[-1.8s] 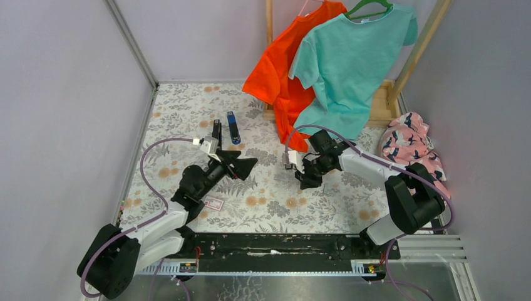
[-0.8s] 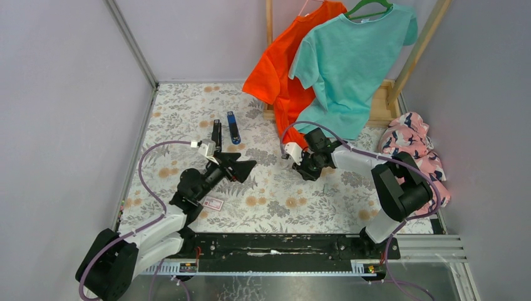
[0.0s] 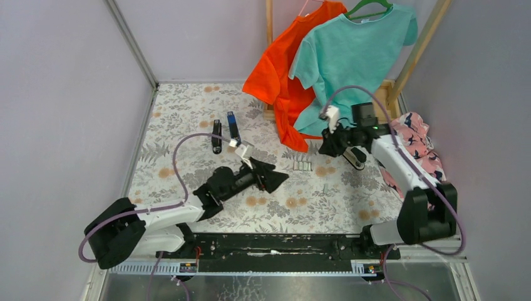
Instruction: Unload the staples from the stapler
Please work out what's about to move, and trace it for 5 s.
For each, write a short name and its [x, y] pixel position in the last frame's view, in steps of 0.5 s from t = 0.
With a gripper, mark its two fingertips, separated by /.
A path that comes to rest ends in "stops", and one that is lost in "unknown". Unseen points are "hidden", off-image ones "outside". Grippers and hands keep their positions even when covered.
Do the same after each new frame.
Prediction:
robot's left gripper: [276, 166]/[288, 174] [302, 175]/[311, 178] [310, 189]/[311, 189] [321, 191]/[322, 191] [325, 192]/[327, 192] [290, 170]/[305, 181] [262, 158]/[280, 170] [256, 159]/[275, 170] [254, 158]/[273, 168] stops
robot's right gripper: [318, 152]/[321, 149] [330, 140]/[334, 137] [330, 143]/[334, 140] [331, 143]/[335, 140] [335, 142]/[340, 139] [334, 152]/[339, 149] [324, 172]/[330, 166] [323, 175]/[329, 168] [324, 177]/[329, 170] [322, 180]/[327, 173] [321, 182]/[327, 175]

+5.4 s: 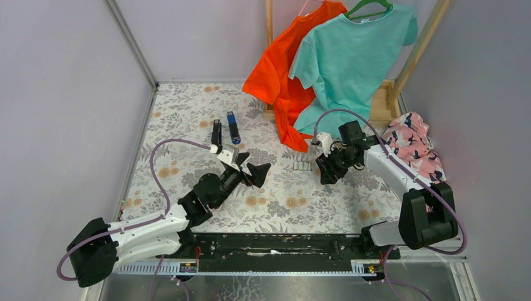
robot's right gripper: [321, 183]/[327, 176] [321, 183]/[327, 176] [321, 184]/[327, 177] [324, 187]/[330, 180] [324, 189]/[330, 183] stops

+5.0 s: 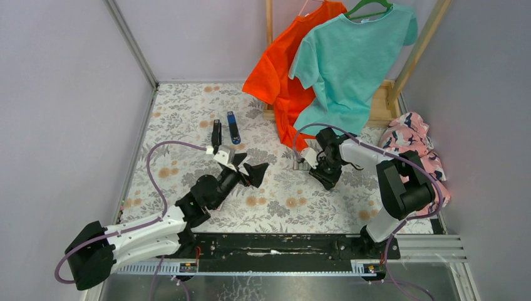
robot's left gripper: [248, 155]/[268, 163] [247, 154]/[267, 163] [246, 155]/[266, 163] [247, 157]/[267, 165] [252, 161]/[271, 168] [257, 157]/[275, 164] [259, 156]/[276, 162] [267, 155]/[283, 161] [275, 151]/[287, 154] [289, 149]/[291, 150] [297, 154]/[297, 155]
robot's right gripper: [327, 189]/[329, 185] [327, 189]/[329, 184] [327, 188]/[329, 183] [326, 187]/[327, 185] [322, 180]/[324, 178] [320, 178]/[321, 177] [320, 177]/[321, 176] [319, 175]/[321, 174] stops

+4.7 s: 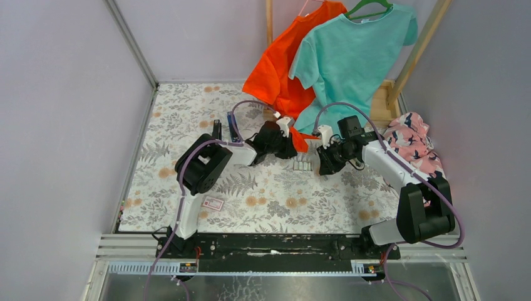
robot's left gripper: [295, 152]/[296, 152] [296, 159]/[297, 159] [293, 168]/[294, 168] [275, 164]/[277, 164] [265, 162]/[270, 164] stops
robot's right gripper: [321, 173]/[322, 171] [320, 172]/[322, 171] [315, 167]/[316, 166] [304, 162]/[305, 160] stops

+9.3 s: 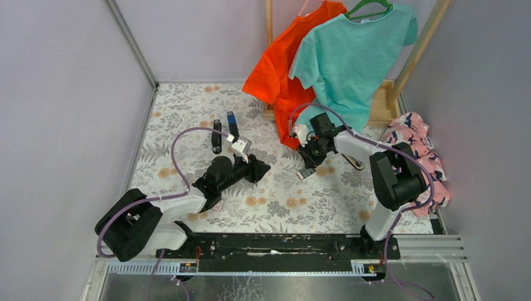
robot's right gripper: [307, 167]/[309, 164] [307, 168]/[309, 165] [307, 168]/[309, 166] [308, 167]/[310, 165] [311, 165]/[312, 163] [312, 164]/[313, 163] [312, 165]/[313, 163] [312, 166]/[314, 163] [310, 166]/[312, 163] [320, 158]/[320, 158] [318, 163]/[318, 163]

